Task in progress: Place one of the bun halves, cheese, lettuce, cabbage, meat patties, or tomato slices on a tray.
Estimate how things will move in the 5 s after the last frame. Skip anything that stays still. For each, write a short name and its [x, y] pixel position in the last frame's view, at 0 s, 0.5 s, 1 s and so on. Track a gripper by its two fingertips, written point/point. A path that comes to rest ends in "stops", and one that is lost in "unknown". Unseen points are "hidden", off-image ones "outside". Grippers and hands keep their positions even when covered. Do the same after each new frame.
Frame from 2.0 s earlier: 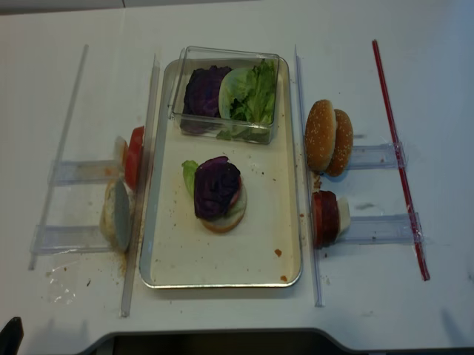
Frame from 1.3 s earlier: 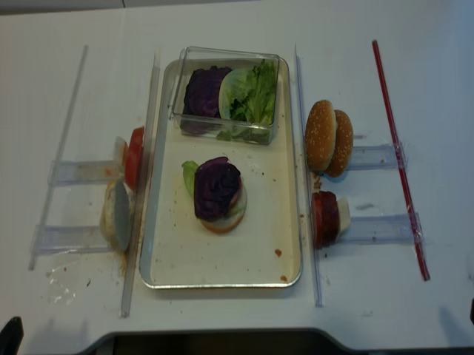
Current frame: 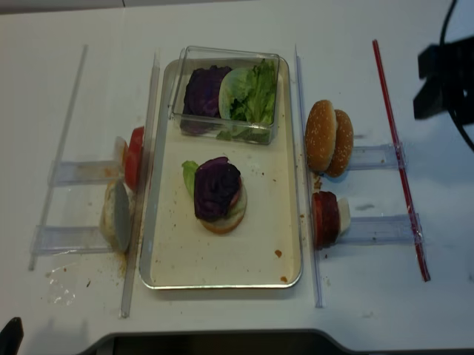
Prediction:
right gripper: [416, 117]/[456, 123] [389, 56]/[429, 63] [357, 74]/[394, 79] [326, 95]/[362, 98] [300, 114]/[334, 115] [294, 120]/[331, 120] [293, 126]/[333, 125] [293, 129]/[333, 127] [296, 132]/[332, 129] [300, 136]/[330, 131] [303, 138]/[328, 132]

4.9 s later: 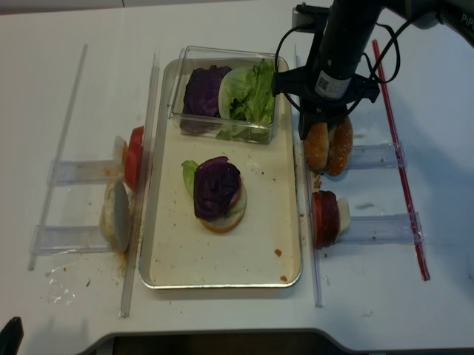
sesame bun top: [317, 138] [315, 137] [314, 137] [314, 138] [315, 138] [315, 136] [311, 132] [305, 127] [291, 119] [270, 117] [241, 143]
right gripper: [303, 139]/[329, 133] [302, 131]/[327, 128] [302, 127]/[325, 125] [302, 130]/[327, 127] [304, 133]/[328, 129] [304, 132]/[327, 128] [300, 127]/[322, 123] [295, 120]/[316, 118] [281, 111]/[303, 110] [260, 110]/[282, 110] [234, 138]/[256, 141]

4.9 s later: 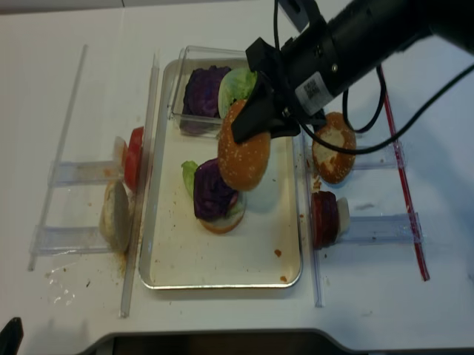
sesame bun top: [244, 145] [226, 133] [213, 144] [211, 165] [214, 171] [216, 177] [218, 178] stops
right gripper: [236, 141]/[259, 142] [221, 124]/[241, 133] [209, 132]/[227, 143] [206, 153]/[224, 162] [211, 160]/[228, 169] [211, 163]/[233, 178] [209, 160]/[237, 182] [211, 159]/[238, 180] [213, 161]/[240, 179] [215, 162]/[241, 179] [224, 162]/[252, 174]

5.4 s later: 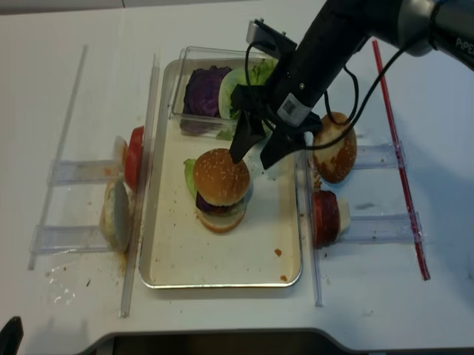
sesame bun top with torn crust: [334, 147] [334, 147] [334, 147] [334, 147] [334, 147] [334, 147] [327, 147] stops
right gripper: [235, 162]/[265, 168] [258, 137]/[290, 139] [282, 113]/[315, 110] [326, 116]/[359, 112] [385, 137]/[417, 135] [442, 158]/[472, 157] outside outside outside outside outside

